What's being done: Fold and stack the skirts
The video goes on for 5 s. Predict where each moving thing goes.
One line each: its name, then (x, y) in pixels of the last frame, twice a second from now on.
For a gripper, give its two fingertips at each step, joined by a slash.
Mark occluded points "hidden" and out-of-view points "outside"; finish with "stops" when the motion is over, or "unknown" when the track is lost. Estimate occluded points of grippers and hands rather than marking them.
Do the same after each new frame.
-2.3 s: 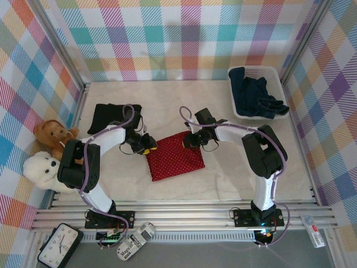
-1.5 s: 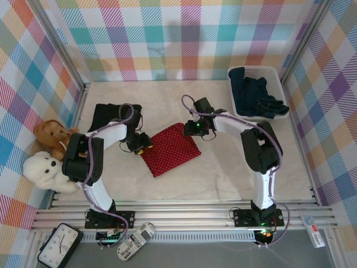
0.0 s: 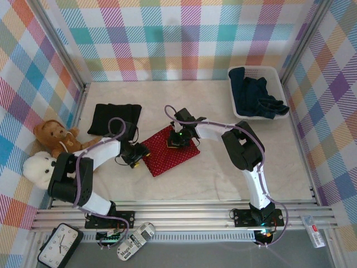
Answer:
red polka-dot skirt: (169, 150) (169, 150) (169, 149) (156, 141) (139, 131) (122, 121) (118, 119) (124, 116) (132, 112) (136, 109) (130, 104)
folded black skirt: (115, 119) (115, 119) (115, 119) (115, 120) (114, 120) (114, 121) (114, 121) (117, 119) (121, 116) (124, 115) (120, 115)
robot's left gripper: (139, 163)/(148, 155) (144, 162)/(151, 155) (148, 153)/(148, 153) (140, 124)/(140, 124) (117, 101)/(117, 101) (100, 110)/(100, 110) (100, 118)/(100, 118) (100, 120)/(100, 120) (117, 115)/(117, 115) (117, 101)/(117, 101) (117, 93)/(117, 93)
robot's right gripper: (168, 147)/(169, 147) (168, 147)/(169, 147) (168, 146)/(168, 146) (177, 119)/(192, 125) (183, 122)/(199, 128) (189, 126)/(206, 131) (194, 125)/(212, 130) (199, 122)/(217, 127) stops

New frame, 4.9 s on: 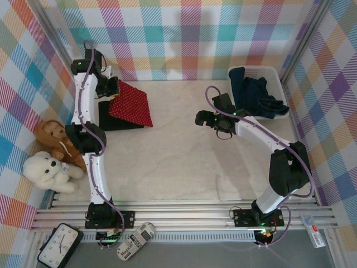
red polka-dot skirt: (131, 105) (126, 105) (120, 111) stops
blue denim skirt: (261, 98) (261, 98) (261, 98) (261, 98) (260, 97) (259, 94) (241, 81) (187, 98) (194, 134) (194, 145) (193, 152)
robot's left gripper: (117, 94)/(117, 94) (107, 92)/(108, 92) (86, 100)/(104, 95) (115, 106)/(129, 96) (115, 112)/(130, 105) (111, 97)/(127, 90) (115, 86)/(132, 79) (121, 85)/(138, 78) (137, 100)/(154, 96) (163, 139)/(174, 137) (151, 148)/(169, 143)
robot's right gripper: (200, 120)/(218, 125) (200, 120)/(218, 125) (204, 120)/(222, 124) (238, 100)/(257, 106) (250, 104)/(267, 105) (263, 87)/(263, 87) (228, 48)/(229, 48) (211, 53)/(212, 53) (222, 142)/(225, 142) (229, 144)/(232, 145) (230, 143)/(241, 150)

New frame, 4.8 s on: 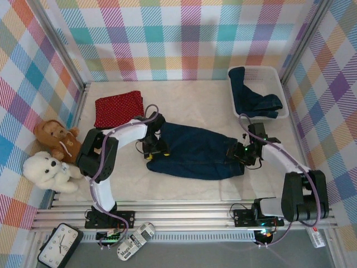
blue denim skirt: (194, 152) (193, 152) (192, 152) (192, 152) (194, 147) (193, 96) (187, 88) (183, 95) (181, 113) (180, 124) (180, 125)
robot's left gripper: (153, 157)/(166, 155) (147, 129)/(164, 121) (147, 129)/(163, 122) (151, 129)/(163, 124) (161, 118)/(161, 117) (133, 64)/(133, 64) (134, 49)/(135, 49) (125, 39)/(125, 39) (115, 134)/(134, 128) (147, 129)/(163, 121) (147, 144)/(162, 135)
robot's right gripper: (230, 155)/(238, 159) (230, 137)/(239, 142) (228, 139)/(239, 142) (230, 141)/(233, 142) (235, 126)/(235, 126) (250, 91)/(250, 91) (243, 55)/(243, 55) (232, 47)/(232, 47) (222, 137)/(239, 128) (217, 124)/(231, 129) (214, 147)/(220, 150)

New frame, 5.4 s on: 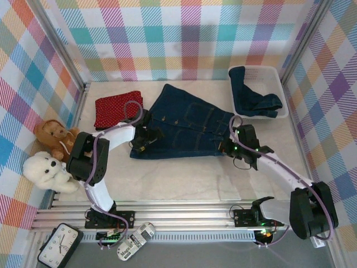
blue denim skirt: (180, 126) (180, 132) (181, 138) (181, 140) (181, 140) (181, 140) (181, 140) (180, 142) (179, 142) (181, 137) (182, 132)
robot's left gripper: (144, 148)/(159, 138) (141, 157)/(157, 146) (140, 163)/(156, 152) (125, 168)/(141, 154) (122, 175)/(135, 160) (123, 178)/(137, 163) (128, 180)/(136, 170) (133, 173)/(133, 173) (129, 174)/(129, 174) (126, 154)/(126, 154) (141, 102)/(141, 102)
robot's right gripper: (221, 147)/(221, 147) (224, 154)/(226, 155) (217, 169)/(217, 169) (218, 157)/(226, 164) (214, 163)/(223, 173) (217, 167)/(222, 175) (220, 168)/(220, 169) (220, 167)/(220, 167) (224, 168)/(224, 169) (230, 159)/(230, 159) (231, 134)/(231, 135)

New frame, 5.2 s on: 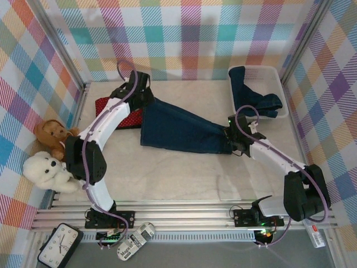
blue denim skirt: (182, 130) (185, 130) (185, 131) (182, 137) stops
robot's left gripper: (145, 99)/(145, 99) (140, 101)/(157, 93) (157, 130)/(173, 122) (151, 149)/(167, 139) (164, 116)/(179, 106) (158, 120)/(171, 109) (163, 121)/(178, 111) (176, 140)/(193, 133) (177, 142)/(193, 135) (177, 142)/(194, 136) (202, 122)/(216, 115)
robot's right gripper: (231, 134)/(231, 134) (226, 122)/(236, 139) (204, 133)/(218, 143) (202, 139)/(218, 147) (188, 119)/(202, 126) (200, 124)/(215, 132) (200, 133)/(215, 141) (219, 148)/(232, 160) (218, 144)/(227, 157) (222, 143)/(227, 150) (224, 149)/(225, 150)

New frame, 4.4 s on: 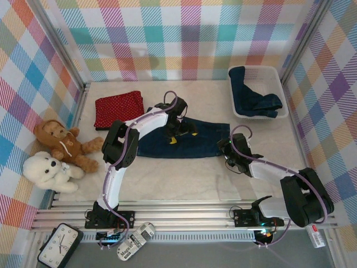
blue denim skirt: (181, 137) (181, 137) (180, 135) (180, 136) (180, 138) (175, 138) (170, 138) (168, 138) (168, 138) (169, 139) (170, 142)
robot's left gripper: (177, 142)/(194, 135) (199, 122)/(214, 115) (203, 120)/(217, 113) (175, 112)/(191, 106) (144, 145)/(153, 140) (149, 145)/(151, 145) (147, 145)/(150, 144) (145, 145)/(149, 144) (130, 137)/(137, 134) (154, 149)/(158, 146) (156, 143)/(161, 141)
robot's right gripper: (221, 144)/(227, 153) (225, 149)/(225, 149) (223, 149)/(223, 149) (228, 150)/(229, 150) (222, 143)/(223, 143) (163, 130)/(163, 130) (152, 134)/(154, 133) (154, 133)/(164, 131) (180, 117)/(182, 117) (177, 125)/(178, 125) (185, 148)/(188, 149)

